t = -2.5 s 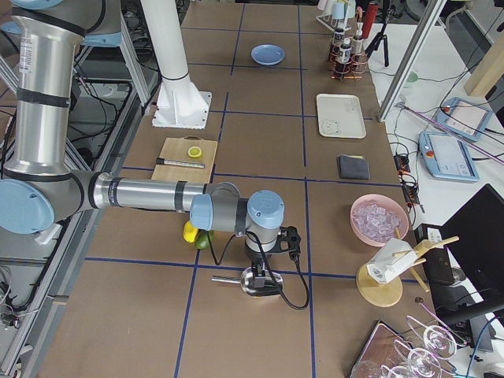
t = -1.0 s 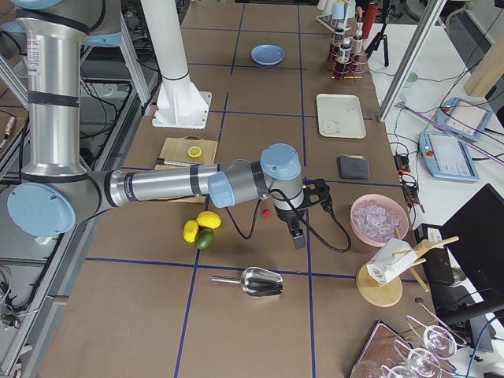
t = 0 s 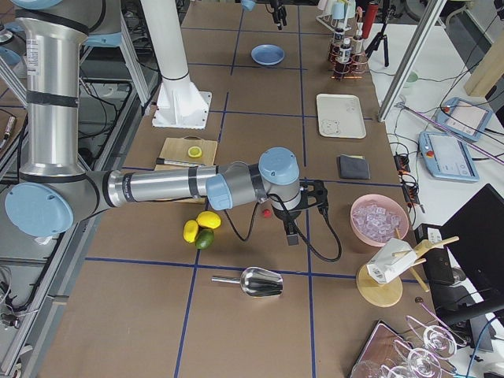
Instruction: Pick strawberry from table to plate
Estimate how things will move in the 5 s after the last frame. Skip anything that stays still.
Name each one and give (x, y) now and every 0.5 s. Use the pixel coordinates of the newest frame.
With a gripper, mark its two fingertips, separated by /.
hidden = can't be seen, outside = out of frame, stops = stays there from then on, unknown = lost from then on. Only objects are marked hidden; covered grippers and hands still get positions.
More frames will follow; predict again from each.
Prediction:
blue plate: (268, 54) (267, 56) (266, 57) (267, 59) (268, 65) (268, 86) (269, 107) stops
robot's left gripper: (284, 31)/(279, 35) (274, 49)/(272, 52) (270, 54)/(268, 56) (266, 55)/(266, 55) (278, 63)/(278, 63) (278, 92)/(277, 92) (272, 101)/(271, 102) (272, 100)/(271, 102) (283, 73)/(277, 80) (300, 21)/(295, 28) outside/(291, 6)
robot's right gripper: (289, 213)/(294, 240) (289, 213)/(293, 240) (289, 213)/(293, 240) (289, 213)/(293, 240) (289, 213)/(293, 240) (290, 212)/(294, 239) (290, 213)/(294, 239) (289, 213)/(294, 240) (290, 210)/(295, 237) (294, 199)/(301, 224) (291, 192)/(299, 217)

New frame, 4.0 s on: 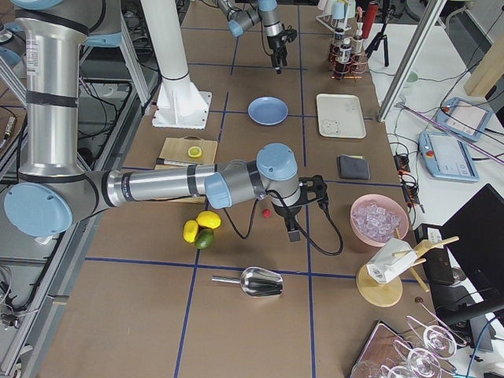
red strawberry: (266, 213) (266, 213) (266, 213) hidden hidden hidden hidden (271, 204) hidden hidden hidden
robot's left gripper: (285, 69)/(279, 76) (300, 18)/(296, 25) outside/(290, 6) outside/(281, 4) stops
robot's right gripper: (290, 209)/(296, 236) (294, 198)/(301, 223) (291, 191)/(299, 216) (283, 185)/(290, 208) (270, 193)/(275, 214) (267, 204)/(271, 223) (267, 204)/(271, 219) (272, 199)/(273, 206) (289, 148)/(290, 154) (283, 113)/(283, 118) (273, 110)/(273, 115)

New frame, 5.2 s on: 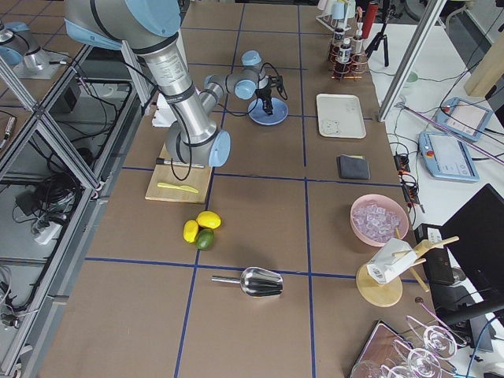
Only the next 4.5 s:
robot's right gripper: (271, 110)/(271, 115) (269, 111)/(268, 115) (277, 105)/(276, 117) (298, 121)/(301, 134) (309, 171)/(319, 187) (283, 248)/(292, 273) (264, 262)/(266, 292) (260, 261)/(262, 290) stops

